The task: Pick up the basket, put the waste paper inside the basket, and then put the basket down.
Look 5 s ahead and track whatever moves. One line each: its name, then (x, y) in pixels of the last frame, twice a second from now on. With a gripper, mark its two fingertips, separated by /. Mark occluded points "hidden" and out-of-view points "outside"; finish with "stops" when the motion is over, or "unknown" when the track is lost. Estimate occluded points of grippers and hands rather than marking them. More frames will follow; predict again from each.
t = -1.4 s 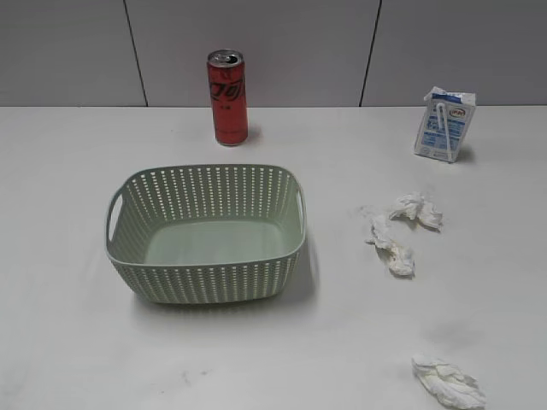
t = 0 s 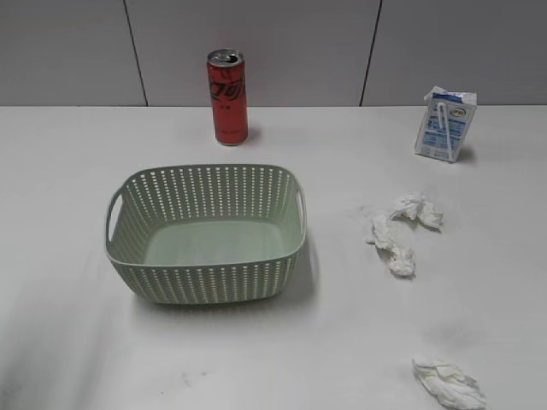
green perforated plastic basket: (206, 232) (206, 233) (207, 233) (206, 232) (191, 218) (164, 192) (163, 196) (162, 199) (161, 203) (160, 207) (159, 210)
robot's left gripper: outside (68, 172)/(121, 177) (103, 227)/(149, 230) (122, 237)/(141, 238) (117, 211)/(117, 211) (69, 199)/(70, 199) (62, 244)/(63, 244) (65, 242)/(66, 242) stops
robot's right gripper: outside outside outside outside outside outside outside outside (426, 231)/(466, 228) (373, 262)/(406, 259) (380, 253)/(413, 248)

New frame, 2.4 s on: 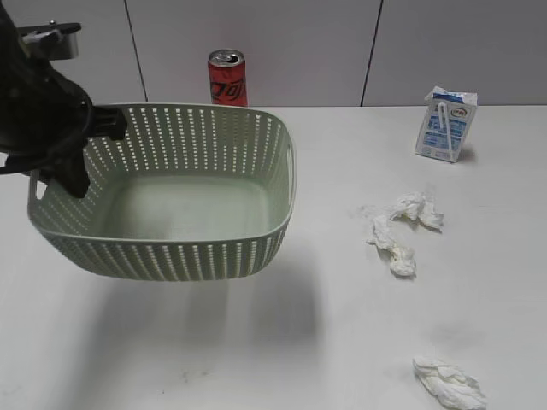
green perforated plastic basket: (164, 191) (163, 195) (162, 199) (161, 202) (160, 206) (159, 209) (158, 213) (157, 217) (156, 220) (155, 224) (154, 228)
long twisted white tissue: (391, 246) (390, 246) (389, 246) (388, 246) (387, 246) (386, 246) (384, 246) (383, 246) stops
robot's left gripper: (80, 189)/(81, 189) (62, 242)/(62, 242) (65, 243)/(65, 243) (65, 241)/(66, 241) (67, 240)/(67, 239) (66, 240)/(67, 240) (63, 244)/(64, 244) (57, 253)/(57, 253) stops
robot's right gripper: outside outside outside (454, 229)/(498, 227) (375, 256)/(409, 253) (373, 267)/(406, 264) (454, 119)/(496, 106) outside outside stops

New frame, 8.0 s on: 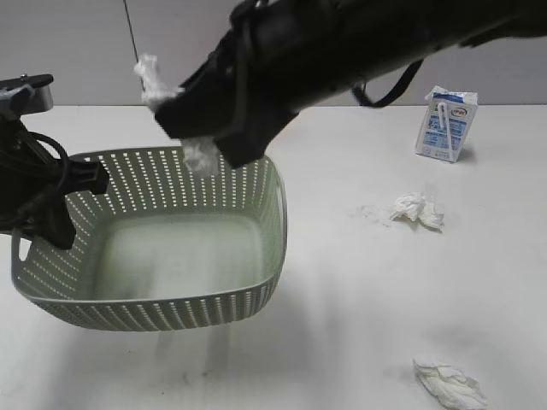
long twisted white tissue: (178, 117) (167, 211) (161, 267) (162, 265) (162, 265) (162, 265) (162, 266) (150, 278) (138, 289) (136, 292) (134, 294)
crumpled white tissue ball: (417, 211) (417, 211) (417, 211) (417, 211) hidden hidden (215, 72) (190, 173) (168, 265) (166, 267) (164, 269)
robot's right gripper: (165, 129)/(168, 125) (165, 118)/(206, 76) (352, 50)/(387, 44) (417, 214)/(448, 201) (413, 221)/(429, 213) (429, 197)/(429, 197) (271, 104)/(271, 104) (180, 205)/(222, 169) (330, 186)/(374, 154) (444, 373)/(487, 339) (424, 401)/(463, 369)

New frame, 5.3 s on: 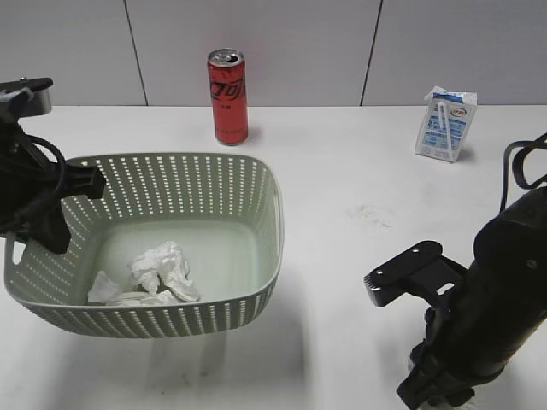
green perforated plastic basket: (146, 243) (147, 243) (151, 239) (155, 236) (155, 236) (165, 235) (207, 202) (219, 202) (217, 210) stops
long twisted white tissue: (132, 295) (135, 294) (139, 290) (141, 288) (140, 290) (146, 285) (183, 244) (192, 241) hidden hidden hidden
crumpled white tissue ball: (163, 270) (165, 269) (170, 265) (171, 263) (168, 266) (174, 263) (207, 227) (218, 226) (215, 231) stops
oblong white tissue wad: (443, 389) (409, 225) (293, 164) (213, 162) (233, 219) (244, 232) (267, 202) (272, 204) (270, 210) stops
robot's left gripper: (61, 245)/(62, 245) (61, 244)/(62, 244) (67, 240)/(68, 240) (69, 241)/(69, 241) (70, 242)/(70, 242) (74, 248)/(74, 248) (131, 201)/(132, 201) (151, 209)/(152, 209) (144, 211)/(147, 211) (93, 126)/(149, 131) outside/(13, 65)
robot's right gripper: (433, 402)/(454, 384) (419, 281)/(422, 279) (277, 17)/(281, 15) (173, 226)/(209, 200) (297, 109)/(335, 90) (545, 108)/outside outside outside outside stops

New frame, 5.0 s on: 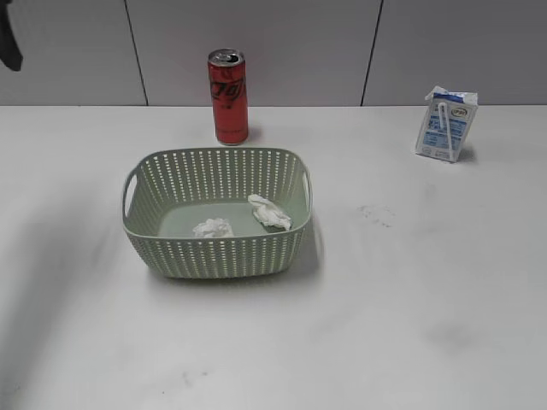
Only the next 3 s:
robot's left gripper: outside/(13, 65) outside outside stops

